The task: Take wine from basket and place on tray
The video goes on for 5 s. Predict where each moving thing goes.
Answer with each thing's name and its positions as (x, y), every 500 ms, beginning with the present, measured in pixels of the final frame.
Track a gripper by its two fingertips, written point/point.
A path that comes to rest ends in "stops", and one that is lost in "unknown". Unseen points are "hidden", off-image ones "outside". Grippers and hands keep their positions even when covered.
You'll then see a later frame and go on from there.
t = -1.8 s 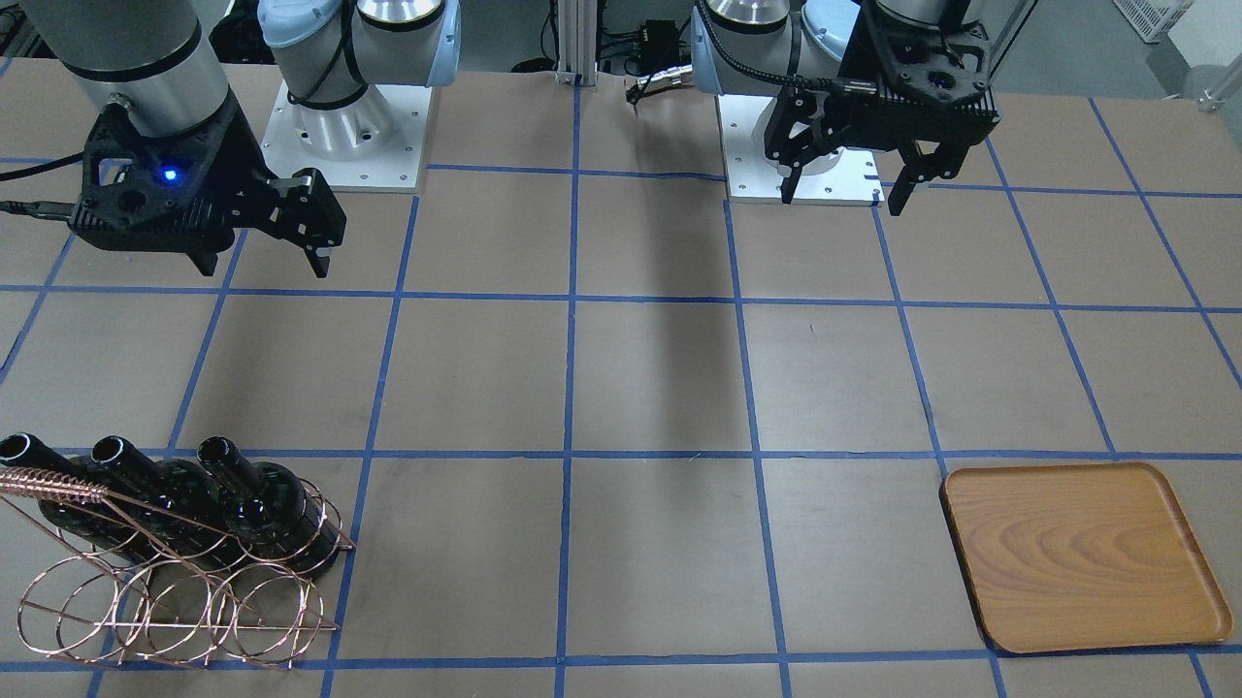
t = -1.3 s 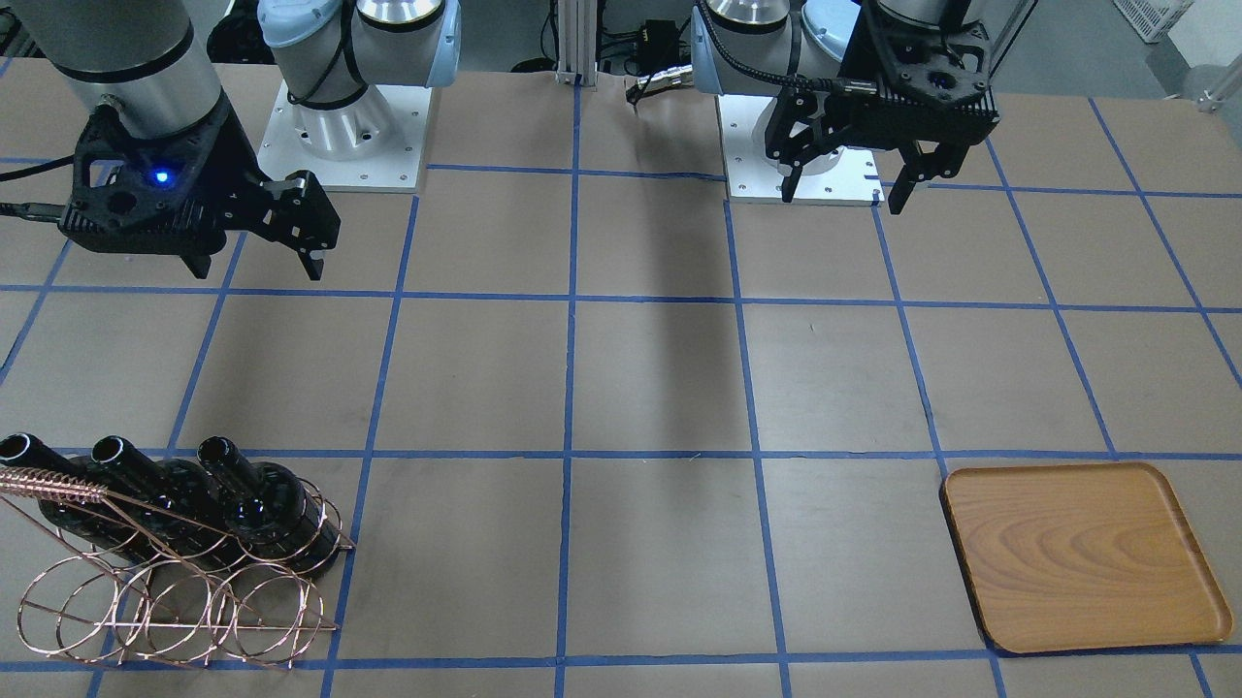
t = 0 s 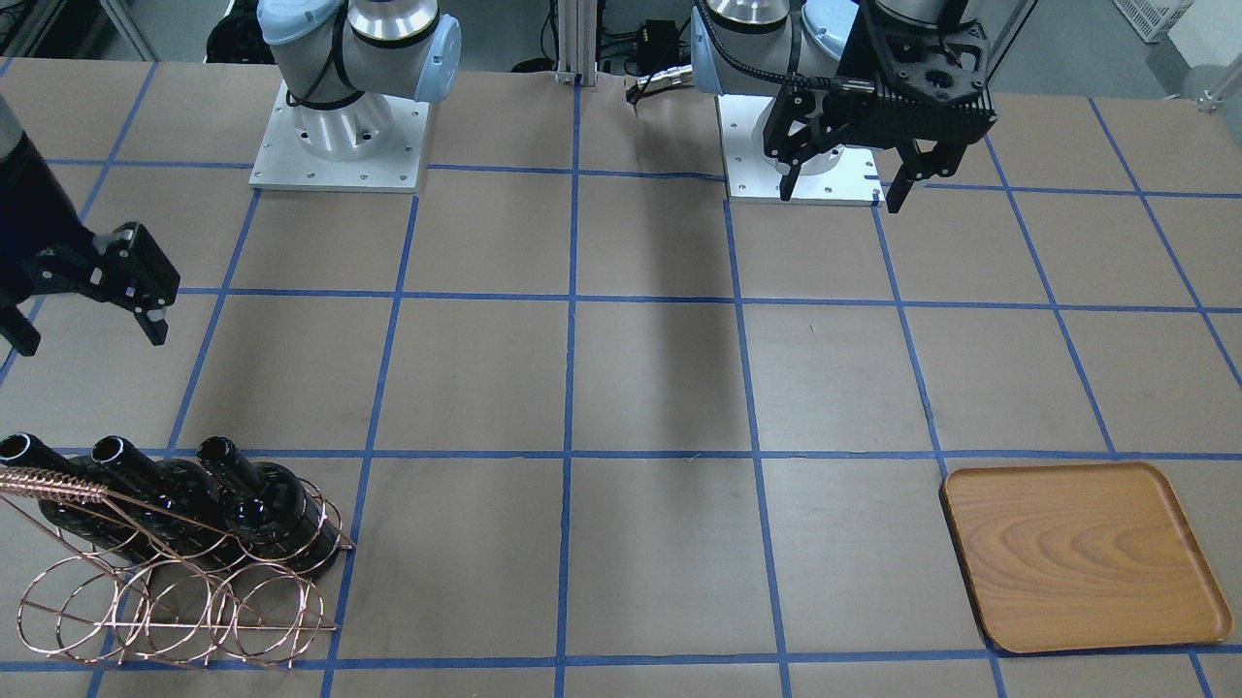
dark wine bottle: (177, 502) (177, 502) (177, 502) (177, 502) (177, 502) (177, 502) (176, 502) (175, 501) (172, 494) (161, 432) (199, 377)
robot's right gripper: (172, 307)/(49, 312) (143, 396)/(37, 407) (153, 427)/(59, 438) (167, 438)/(76, 449) (165, 441)/(87, 452) (157, 445)/(94, 454) (153, 451)/(97, 458) (145, 453)/(107, 458) (126, 452)/(85, 456) (102, 378)/(57, 383) (125, 276)/(80, 279)

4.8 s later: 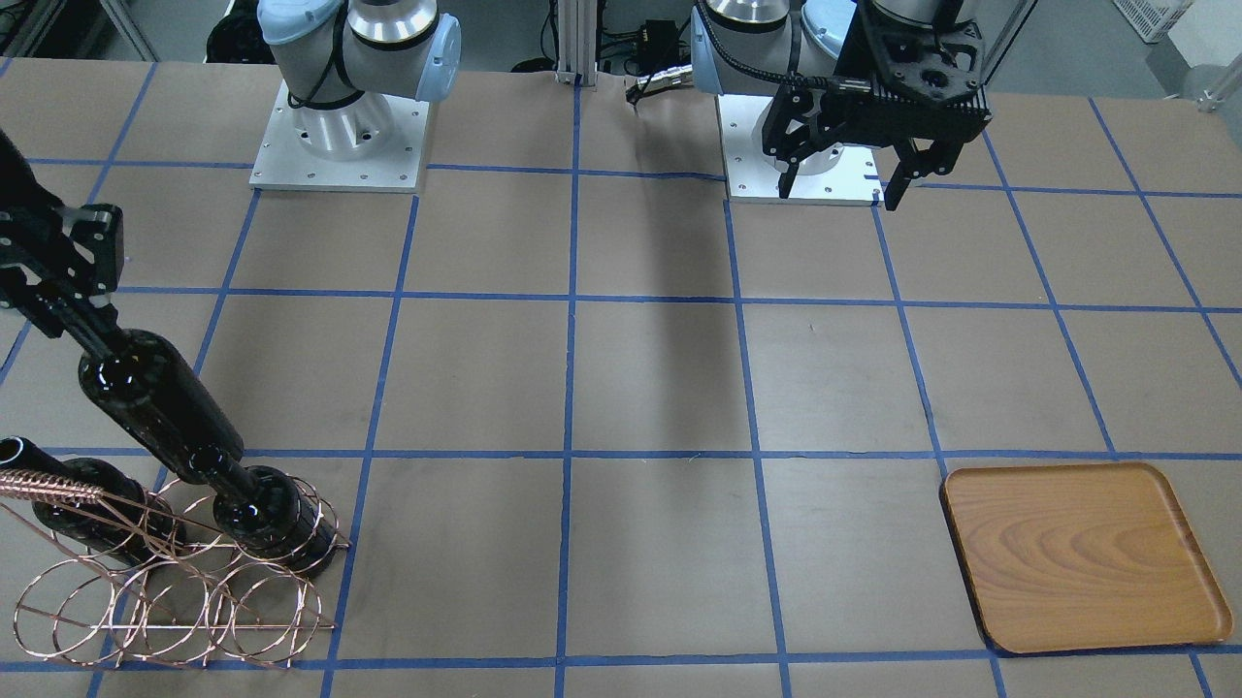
dark wine bottle: (155, 396) (260, 352) (363, 329) (465, 322) (567, 314) (617, 306) stops
robot's left gripper: (865, 198)/(775, 186) (865, 195)/(775, 184) (865, 194)/(774, 182) (864, 192)/(774, 181) (862, 192)/(773, 181) (863, 192)/(774, 181) (864, 192)/(775, 181) (864, 190)/(775, 180) (851, 183)/(764, 178) (745, 176)/(661, 176) (682, 189)/(603, 195)
robot's right gripper: (111, 307)/(65, 311) (181, 262)/(138, 264) (361, 273)/(323, 271) (539, 281)/(506, 277) (600, 268)/(572, 263) (623, 247)/(595, 243) (615, 242)/(589, 237) (631, 225)/(569, 214) (599, 238)/(513, 227) (466, 294)/(367, 290) (329, 315)/(225, 296)

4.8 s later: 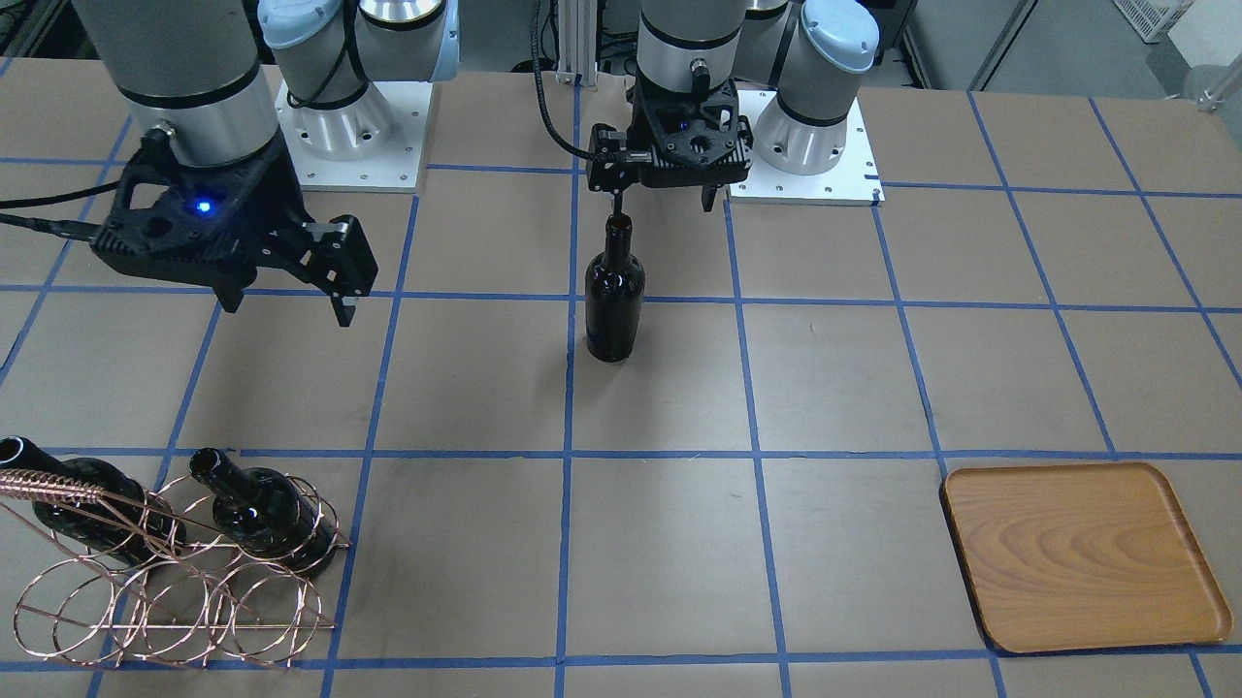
dark wine bottle: (613, 299) (613, 299) (613, 299) (613, 299) (613, 299) (617, 305) (640, 317) (833, 306) (1005, 368) (1101, 436) (1142, 478)
robot's left gripper: (701, 183)/(620, 187) (659, 198)/(582, 204) (641, 204)/(565, 210) (641, 205)/(566, 211) (637, 206)/(574, 209) (620, 212)/(592, 213) (632, 223)/(604, 224) (803, 223)/(770, 223) (1028, 250)/(997, 254) (1148, 374)/(1118, 378) (1193, 418)/(1165, 423)
robot's right gripper: (373, 315)/(269, 301) (315, 309)/(212, 288) (321, 303)/(216, 287) (319, 301)/(213, 288) stops

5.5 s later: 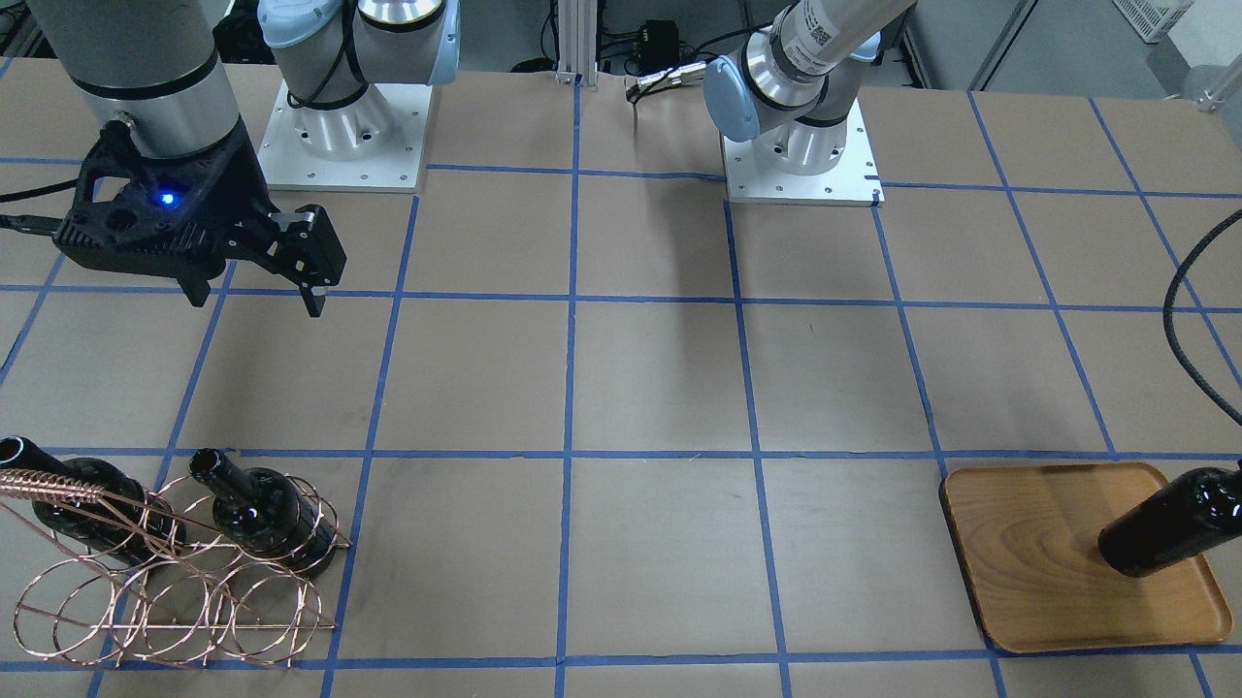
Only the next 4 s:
robot's left gripper: (1196, 431)/(1171, 436) (1186, 429)/(1162, 433) (1179, 425)/(1153, 429) (1200, 416)/(1151, 422) (1214, 386)/(1162, 389) (1084, 322)/(1017, 314) (921, 255)/(835, 239) (872, 243)/(780, 221) (874, 228)/(781, 207)

